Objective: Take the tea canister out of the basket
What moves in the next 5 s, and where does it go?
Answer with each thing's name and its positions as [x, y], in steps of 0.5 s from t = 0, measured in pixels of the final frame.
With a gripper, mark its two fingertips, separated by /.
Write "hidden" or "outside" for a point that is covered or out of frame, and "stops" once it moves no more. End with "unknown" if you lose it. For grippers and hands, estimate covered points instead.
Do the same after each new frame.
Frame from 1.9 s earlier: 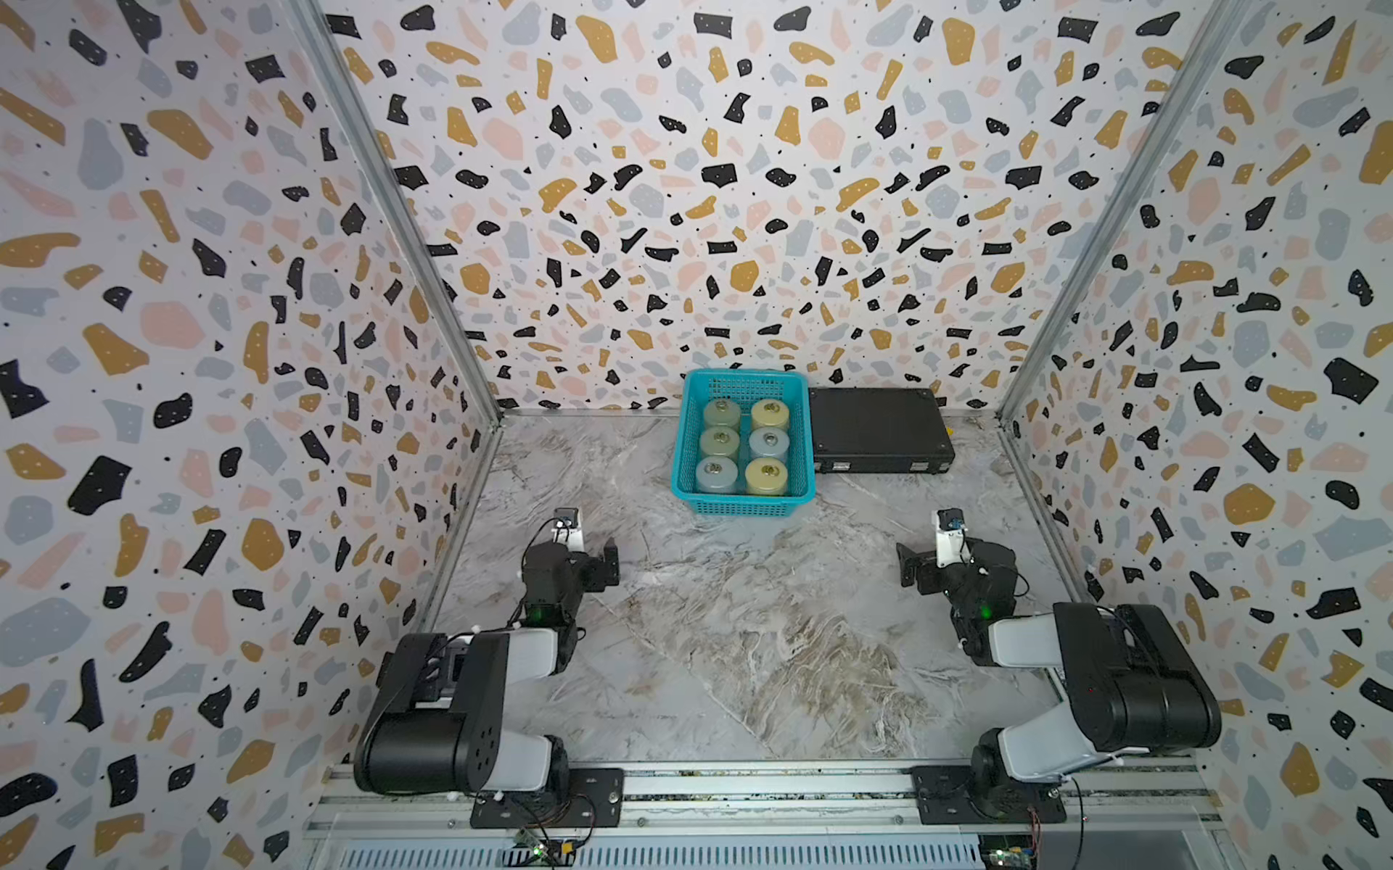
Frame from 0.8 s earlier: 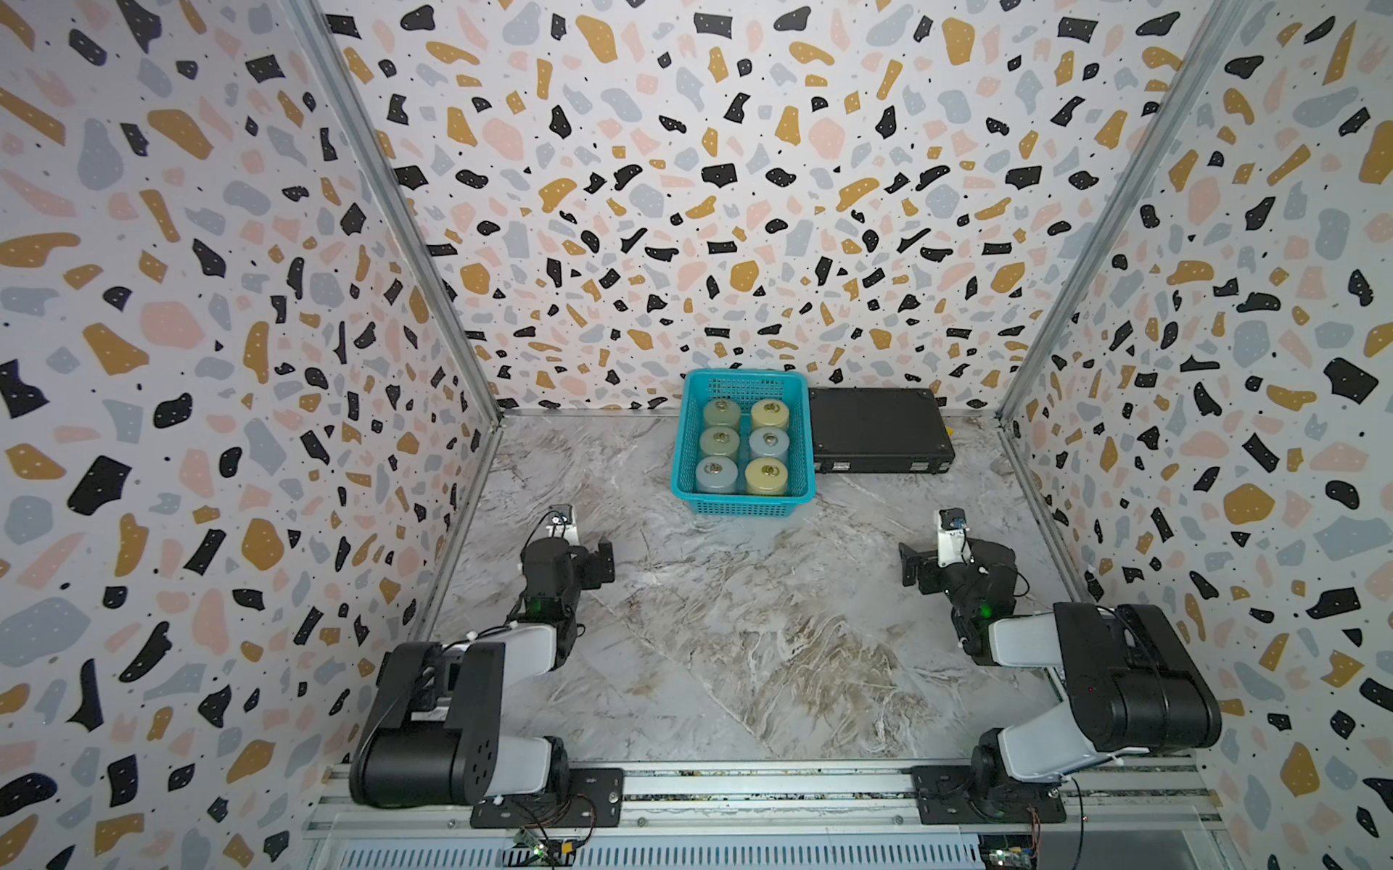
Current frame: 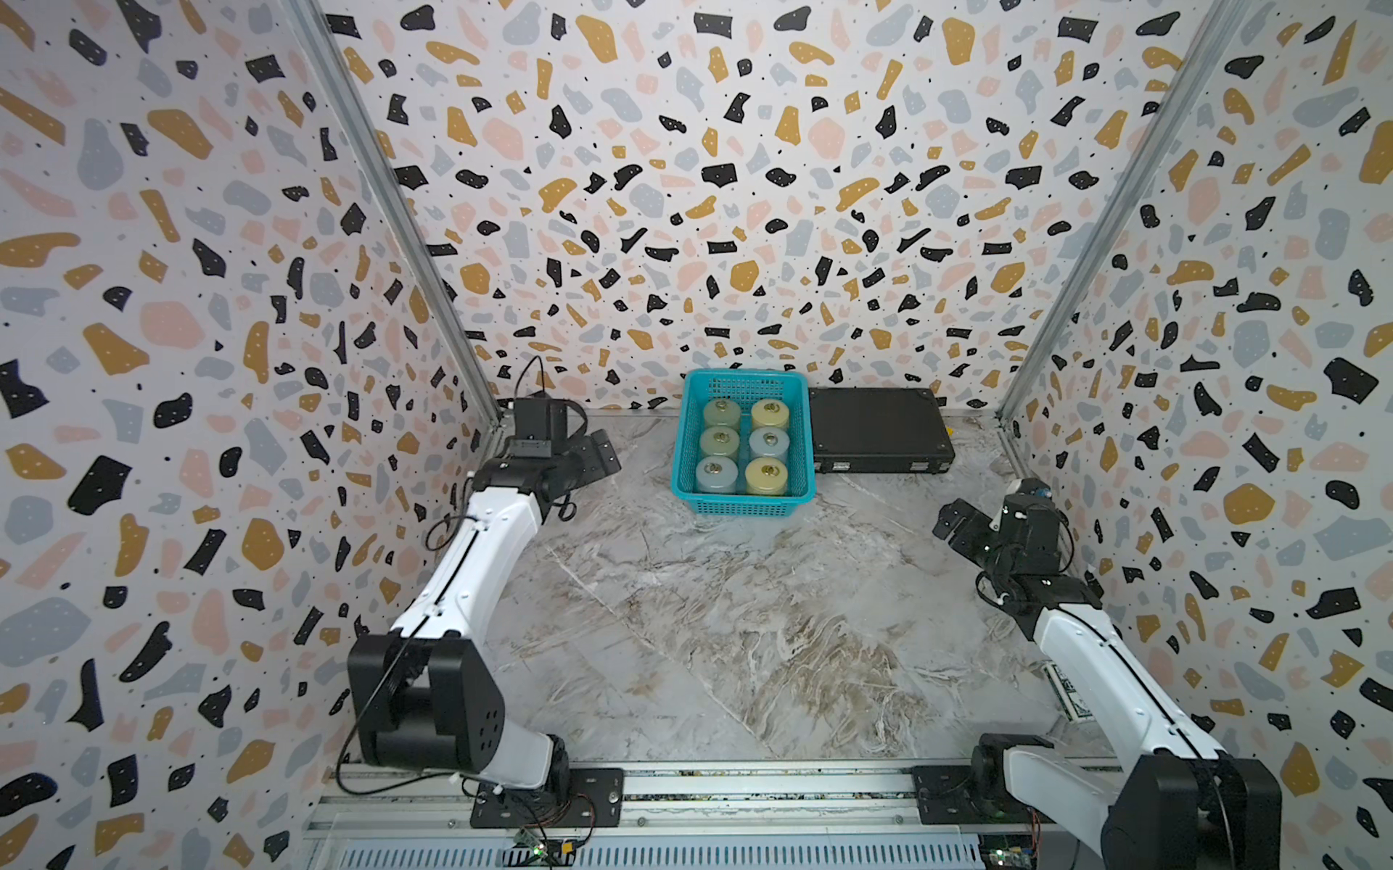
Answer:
teal plastic basket: [742, 442] [742, 442] [742, 442] [742, 442] [737, 462] [758, 497] [774, 509] stops
yellow tea canister: [766, 476] [766, 476] [766, 476] [766, 476] [761, 501] [782, 542] [799, 556] stops
grey-blue tea canister: [716, 474] [716, 474] [716, 474] [716, 474] [711, 502] [729, 542] [749, 556] stops
grey-blue tea canister: [768, 444] [768, 444] [768, 444] [768, 444] [760, 466] [782, 503] [798, 517] stops
green tea canister: [718, 444] [718, 444] [718, 444] [718, 444] [710, 468] [728, 504] [742, 517] stops
green tea canister: [720, 413] [720, 413] [720, 413] [720, 413] [710, 436] [728, 468] [744, 478] stops
yellow tea canister: [768, 415] [768, 415] [768, 415] [768, 415] [758, 435] [780, 469] [796, 481] stops
robot's left gripper: [559, 469]/[607, 447] [637, 462]/[675, 452] [663, 453]/[690, 449] [682, 470]/[688, 469] [677, 497]/[683, 496] [689, 541]/[696, 540] [711, 554]/[721, 553] [700, 544]/[743, 541] [673, 539]/[727, 538] [673, 567]/[724, 566] [667, 571]/[718, 566]
robot's right gripper: [944, 509]/[991, 540] [875, 495]/[920, 511] [845, 509]/[894, 513] [857, 508]/[908, 511] [856, 512]/[906, 517] [853, 518]/[903, 524] [854, 520]/[903, 525] [852, 530]/[904, 536] [828, 543]/[885, 542] [799, 572]/[849, 561] [785, 577]/[834, 563]

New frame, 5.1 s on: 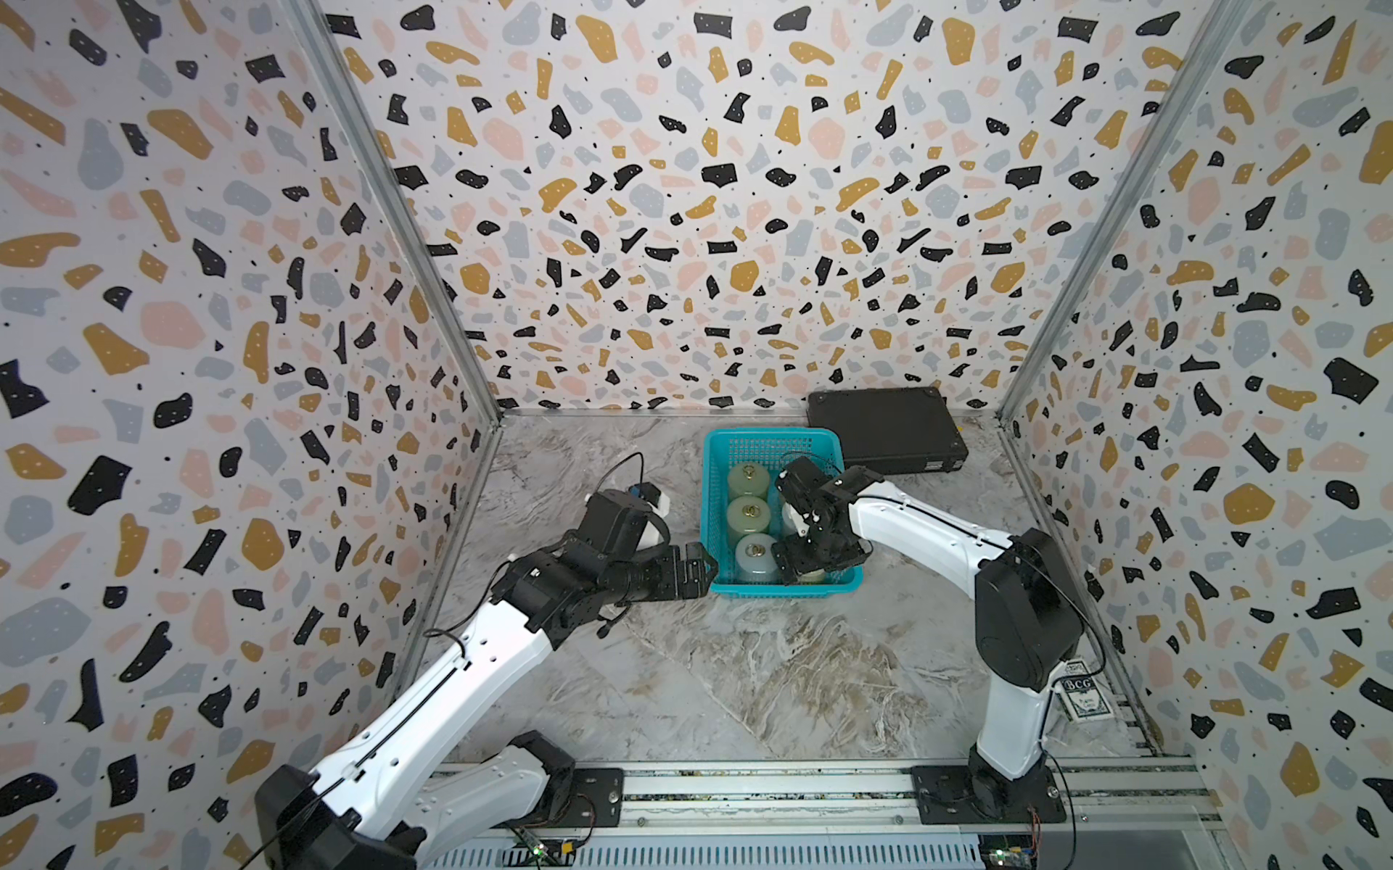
yellow tea canister: [805, 559] [805, 559] [805, 559] [818, 548] [836, 602] [821, 633] [811, 636] stops
robot's left gripper: [665, 570]/[717, 565] [660, 575]/[713, 569] [658, 575]/[711, 570] [659, 575]/[711, 571] [661, 581]/[711, 578] [656, 592]/[706, 591] [652, 598]/[703, 596] [642, 596]/[696, 594] [650, 587]/[703, 584] [699, 563]/[752, 562] [727, 553]/[778, 555]
robot's right gripper: [784, 579]/[833, 564] [777, 578]/[825, 563] [784, 577]/[827, 564] [798, 550]/[846, 539] [818, 611]/[870, 596] [802, 642]/[851, 630] [787, 649]/[834, 637] [783, 647]/[840, 633] [795, 610]/[855, 594] [818, 587]/[877, 568] [831, 582]/[890, 561]

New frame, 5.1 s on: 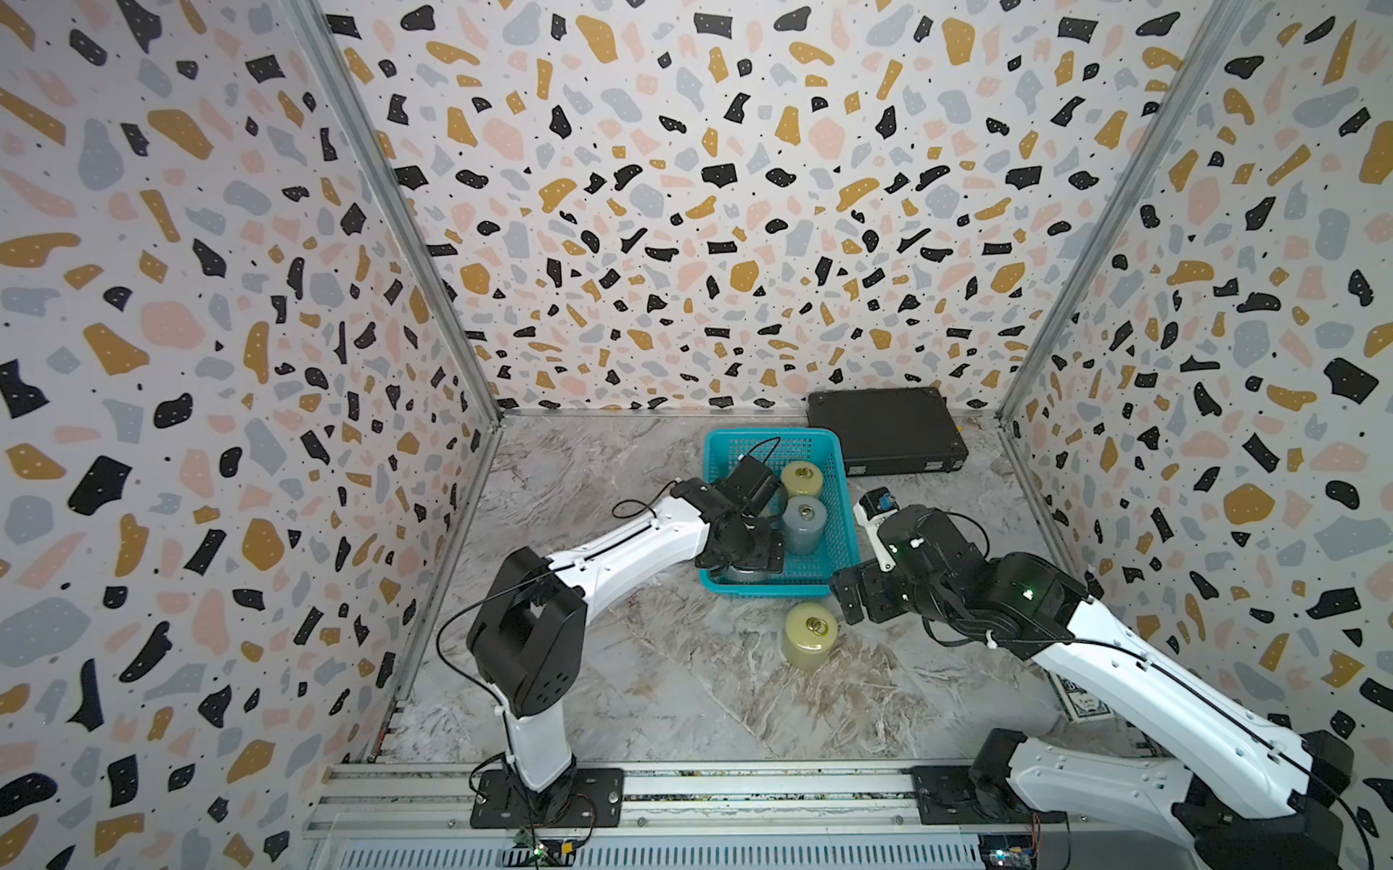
grey-blue tea canister: [747, 557] [747, 557] [747, 557] [747, 552] [746, 544] [742, 569] [742, 615] [747, 639] stops
robot's left gripper: [728, 554]/[778, 556] [728, 556]/[778, 561] [733, 555]/[782, 560] [733, 557]/[775, 562] [728, 533]/[773, 538] [719, 553]/[769, 558] [708, 619]/[759, 624] [725, 631]/[773, 634] [729, 637]/[775, 642] [724, 637]/[781, 641] [720, 610]/[780, 613]
robot's right gripper: [831, 583]/[890, 561] [831, 586]/[889, 565] [830, 587]/[888, 566] [828, 589]/[886, 567] [818, 595]/[874, 573] [808, 605]/[861, 582] [810, 618]/[861, 594] [815, 622]/[866, 598] [819, 627]/[870, 603] [820, 627]/[872, 603] [823, 616]/[878, 595]

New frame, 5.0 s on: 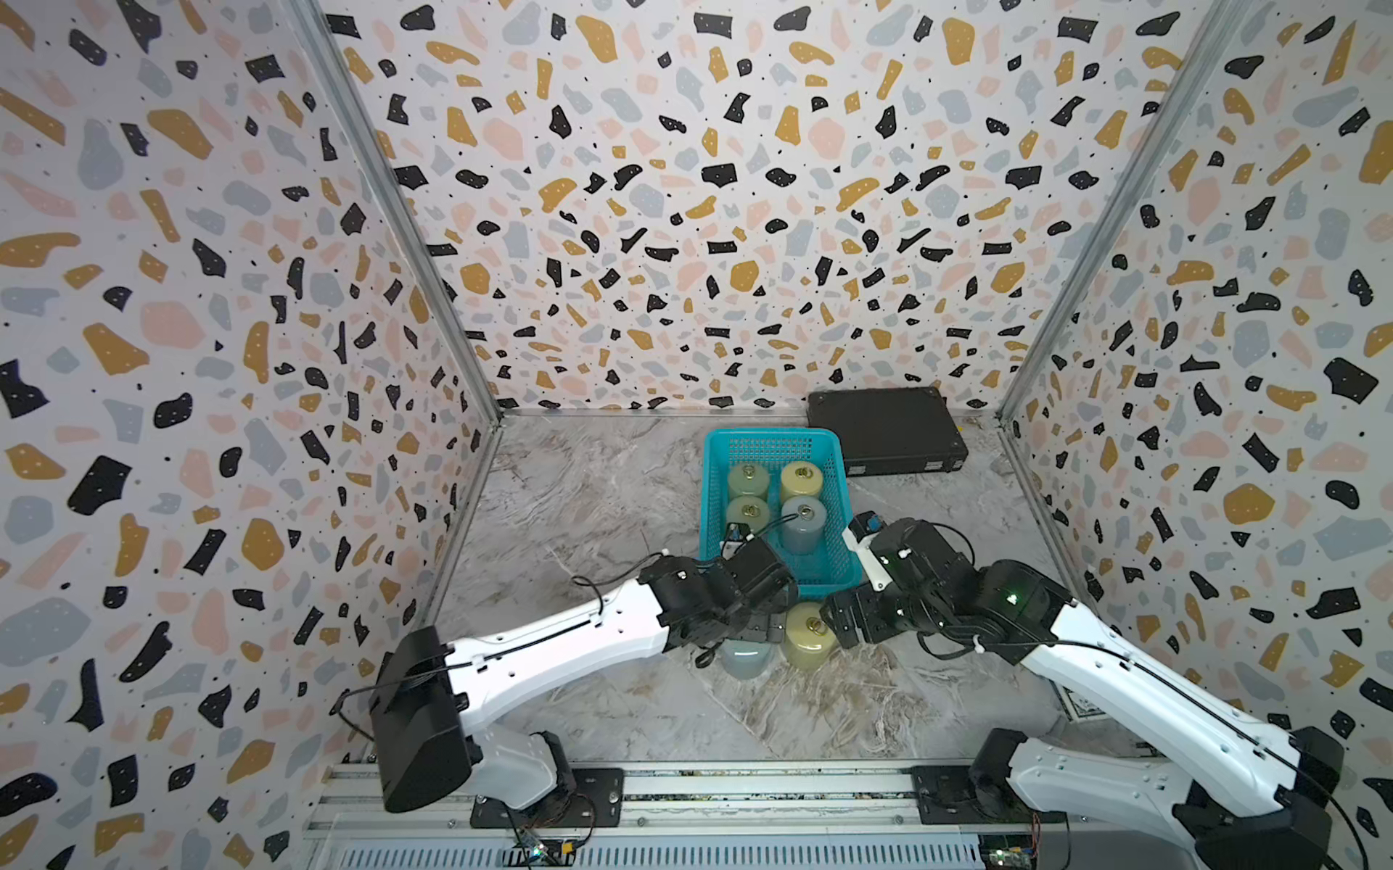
grey-blue tea canister: [803, 520] [803, 520] [803, 520] [801, 524] [799, 524] [799, 524] [817, 521] [855, 548] [886, 607] [877, 637] [868, 635]
robot's left gripper: [718, 608]/[778, 610] [673, 572]/[732, 570] [674, 569]/[732, 574] [681, 563]/[738, 570] [682, 561]/[738, 567] [681, 560]/[737, 567] [687, 565]/[742, 573] [706, 577]/[757, 587] [719, 581]/[769, 591] stops
robot's right gripper: [823, 613]/[878, 593] [783, 563]/[840, 548] [783, 534]/[836, 529] [777, 529]/[827, 525] [772, 527]/[821, 522] [779, 525]/[821, 521] [793, 513]/[837, 510] [834, 536]/[884, 534] [869, 611]/[921, 611] [854, 634]/[903, 633] [844, 634]/[892, 633]

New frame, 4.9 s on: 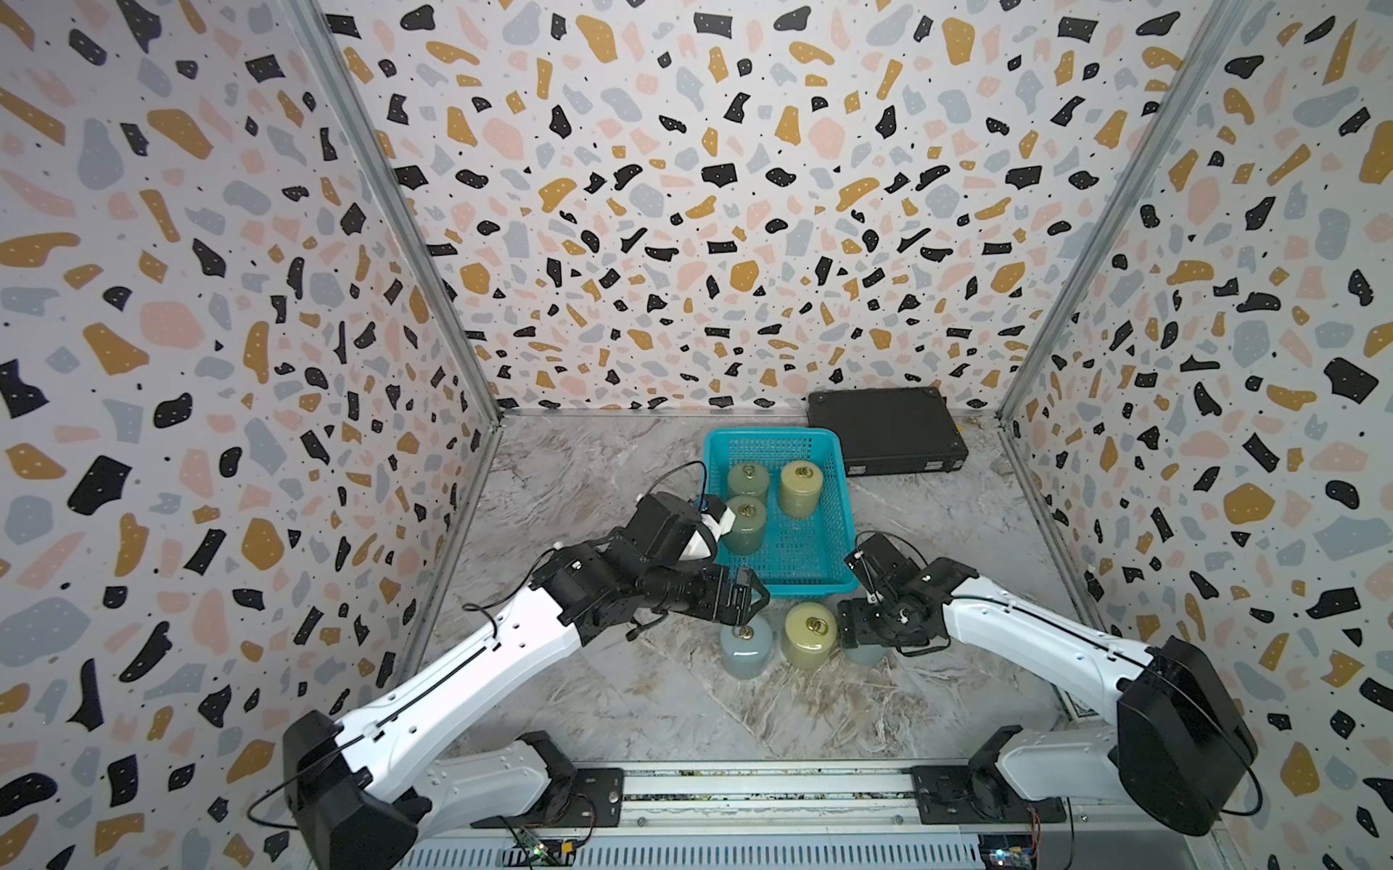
robot's left gripper: [719, 587]/[769, 597] [718, 587]/[769, 597] [713, 574]/[766, 583] [724, 545]/[779, 554] [729, 519]/[779, 524] [724, 513]/[771, 518] stops
robot's right gripper: [844, 632]/[892, 632] [844, 635]/[895, 634] [844, 624]/[902, 622] [843, 588]/[899, 579] [828, 581]/[879, 564] stops

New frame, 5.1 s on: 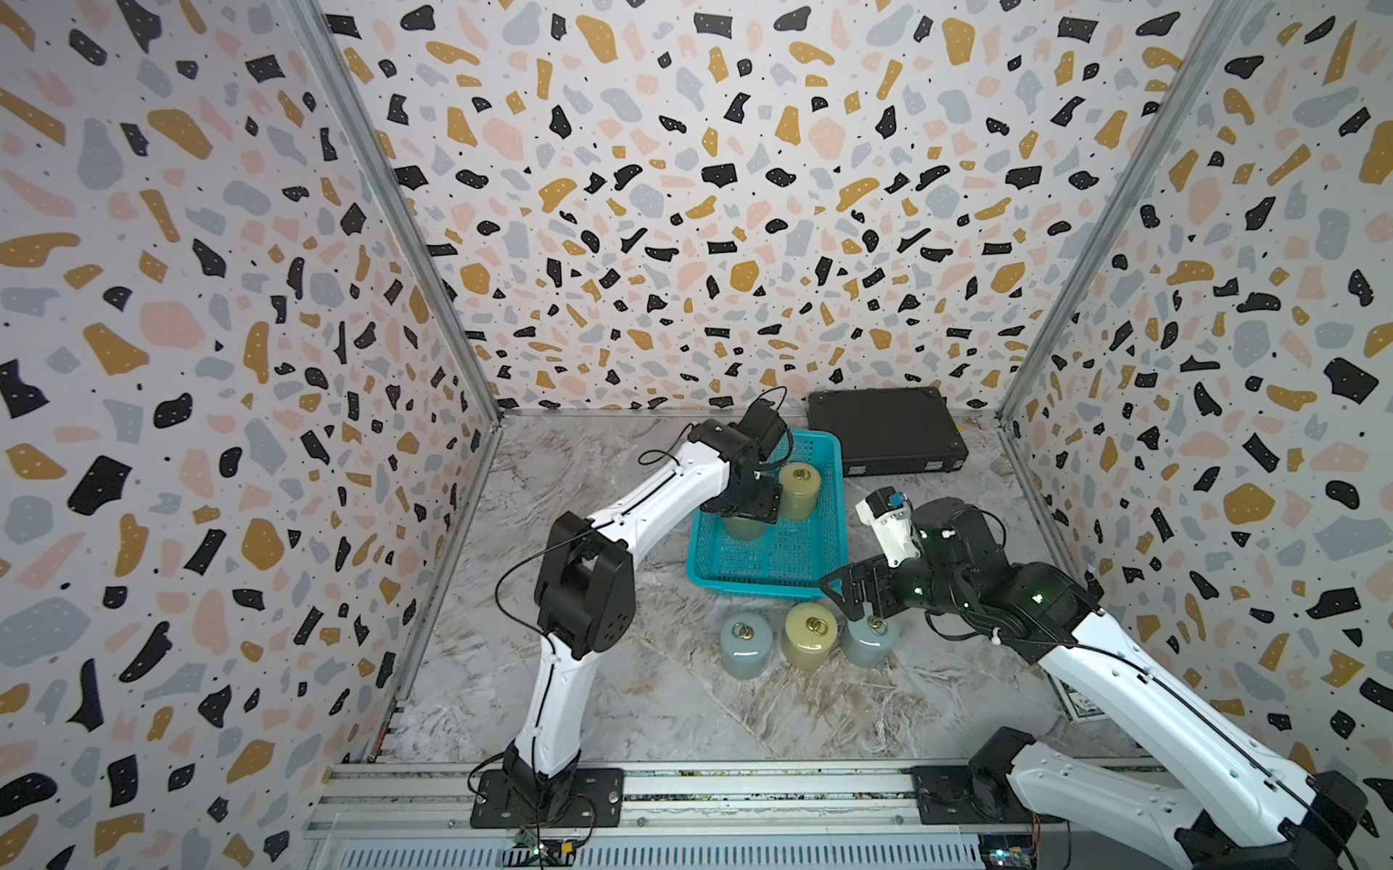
green tea canister: [744, 513] [714, 530] [681, 591] [682, 639] stops
robot's left gripper: [728, 503]/[770, 509] [691, 516]/[740, 519] [649, 594]/[700, 593] [658, 633]/[706, 631] [666, 643]/[712, 640] [666, 646]/[716, 644] [660, 640]/[717, 637] [665, 598]/[723, 599] [678, 564]/[733, 562] [686, 552]/[739, 555] [683, 547]/[736, 550]
robot's right gripper: [819, 584]/[867, 567] [800, 583]/[843, 567] [779, 587]/[820, 572] [771, 587]/[811, 571] [772, 590]/[812, 574] [772, 590]/[812, 573] [775, 581]/[819, 565] [778, 541]/[832, 530] [780, 503]/[831, 499] [774, 491]/[823, 488] [772, 486]/[820, 484]

